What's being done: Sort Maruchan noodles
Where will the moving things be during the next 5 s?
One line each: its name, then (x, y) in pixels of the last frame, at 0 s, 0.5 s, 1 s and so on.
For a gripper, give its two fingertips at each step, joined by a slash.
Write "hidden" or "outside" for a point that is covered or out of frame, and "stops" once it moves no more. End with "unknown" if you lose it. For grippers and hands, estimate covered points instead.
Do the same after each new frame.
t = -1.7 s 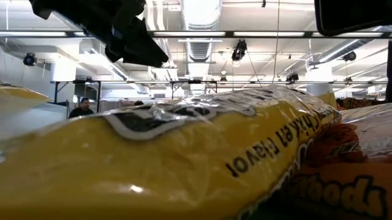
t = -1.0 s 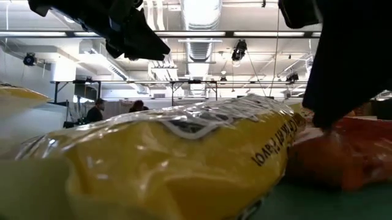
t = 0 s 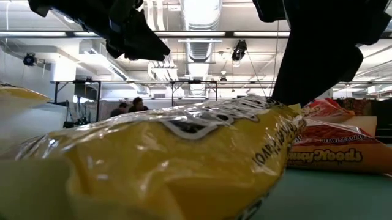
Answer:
red-orange Saucy Noods packet: (328, 147) (328, 147) (328, 147) (328, 146) (328, 144) (328, 144) (327, 144) (315, 144) (278, 141) (273, 139) (273, 139)
robot's left gripper: (164, 58)/(168, 52) (164, 58)/(168, 52) (164, 58)/(168, 52) (164, 58)/(168, 52) (164, 58)/(169, 52) (163, 61)/(167, 53) (175, 88)/(174, 78) (182, 94)/(183, 84) (183, 92)/(186, 78) (169, 111)/(174, 95) (170, 110)/(173, 94)
robot's right gripper: (276, 109)/(282, 118) (273, 112)/(279, 119) (275, 116)/(284, 120) (244, 120)/(255, 131) (280, 145)/(289, 143) (271, 121)/(279, 117) (355, 124)/(349, 114) (352, 155)/(347, 143) (240, 129)/(254, 127) (282, 114)/(288, 107) (270, 128)/(280, 123)

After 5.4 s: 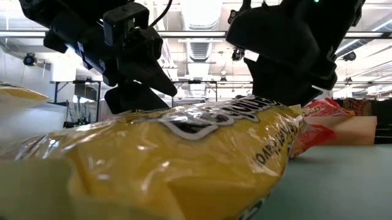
red-orange Saucy Noods packet: (273, 139) (258, 139) (251, 138) (251, 138) (252, 138) (252, 129) hidden hidden hidden hidden (280, 138)
robot's left gripper: (169, 111)/(174, 94) (171, 110)/(177, 94) (178, 139)/(186, 127) (194, 138)/(205, 125) (199, 149)/(211, 137) (202, 148)/(213, 138) (201, 149)/(212, 140) (200, 147)/(211, 140) (199, 147)/(209, 141) (202, 146)/(212, 138) (221, 126)/(228, 115)
robot's right gripper: (251, 137)/(264, 134) (207, 134)/(223, 136) (252, 119)/(264, 118) (288, 125)/(300, 121) (287, 155)/(300, 151) (276, 138)/(287, 142) (273, 123)/(283, 132) (280, 106)/(294, 121) (253, 121)/(269, 139) (277, 126)/(292, 139) (270, 89)/(282, 101)

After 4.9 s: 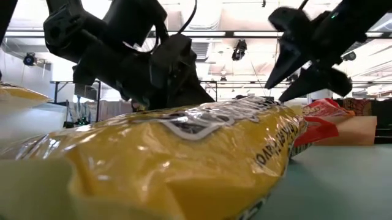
yellow creamy chicken ramen packet: (160, 160) (160, 160) (159, 159) (159, 159) (159, 159) (159, 159) (159, 159) (157, 158) (153, 156) stops
red-orange Saucy Noods packet: (279, 138) (285, 138) (293, 138) (293, 138) (291, 137) (290, 136) (290, 135) (294, 135) (304, 136) (320, 137) (324, 139)
robot's left gripper: (218, 131)/(226, 119) (223, 141)/(227, 141) (234, 145)/(240, 147) (233, 147)/(239, 150) (232, 149)/(238, 152) (231, 149)/(238, 152) (232, 149)/(238, 151) (234, 148)/(241, 150) (248, 153)/(260, 153) (263, 165)/(277, 167) (261, 164)/(275, 167)
robot's right gripper: (266, 95)/(278, 105) (273, 84)/(288, 102) (280, 126)/(297, 142) (290, 116)/(306, 133) (283, 124)/(299, 138) (271, 130)/(285, 144) (271, 126)/(285, 140) (294, 114)/(317, 141) (299, 116)/(320, 135) (301, 125)/(324, 150) (306, 132)/(331, 156)

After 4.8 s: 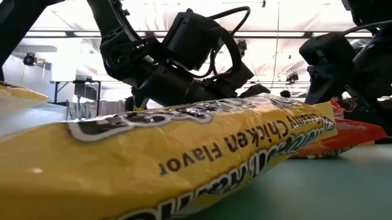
red-orange Saucy Noods packet: (322, 138) (328, 139) (325, 138) (323, 136) (323, 134) (313, 123) (294, 100) (293, 91) (297, 91) (305, 97) (312, 103)
robot's left gripper: (261, 165)/(275, 167) (262, 164)/(275, 167) (262, 164)/(276, 166) (264, 161)/(278, 163) (260, 135)/(273, 137) (232, 115)/(245, 118) (221, 108)/(233, 112) (220, 109)/(233, 112) (212, 117)/(224, 121) stops
robot's right gripper: (301, 126)/(325, 151) (315, 135)/(342, 159) (311, 137)/(334, 158) (295, 141)/(313, 159) (298, 141)/(309, 153) (294, 134)/(303, 144) (269, 95)/(277, 103) (272, 80)/(280, 84) (301, 103)/(308, 104) (308, 105)/(314, 103) (299, 103)/(310, 104)

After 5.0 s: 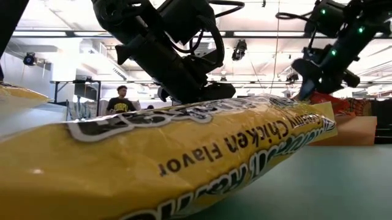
robot's left gripper: (212, 117)/(224, 121) (199, 106)/(209, 111) (164, 105)/(172, 112) (131, 101)/(136, 110) (101, 115)/(107, 122) (100, 126)/(106, 134) (96, 132)/(101, 139) (96, 132)/(98, 134) (111, 127)/(111, 127) (117, 113)/(117, 113) (100, 112)/(100, 112)
robot's right gripper: (299, 103)/(310, 104) (287, 77)/(298, 80) (277, 81)/(287, 84) (264, 88)/(273, 91) (255, 95)/(264, 98) (255, 96)/(264, 99) (255, 96)/(264, 99) (255, 96)/(264, 99) (255, 96)/(264, 98) (260, 102)/(269, 104) (250, 93)/(258, 99)

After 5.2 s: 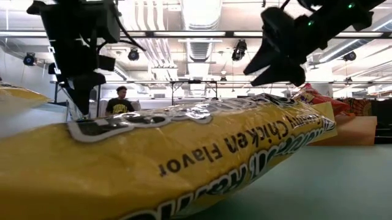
robot's left gripper: (87, 113)/(87, 113) (95, 127)/(95, 127) (128, 140)/(128, 140) (151, 126)/(151, 126) (152, 148)/(152, 148) (168, 143)/(168, 143) (196, 124)/(196, 124) (192, 155)/(192, 155) stops
robot's right gripper: (245, 80)/(251, 89) (232, 83)/(238, 94) (233, 95)/(240, 107) (241, 100)/(248, 114) (237, 102)/(245, 115) (240, 109)/(248, 119) (238, 117)/(247, 124) (228, 105)/(236, 115) (226, 102)/(236, 118) (223, 102)/(235, 119) (214, 121)/(227, 135)

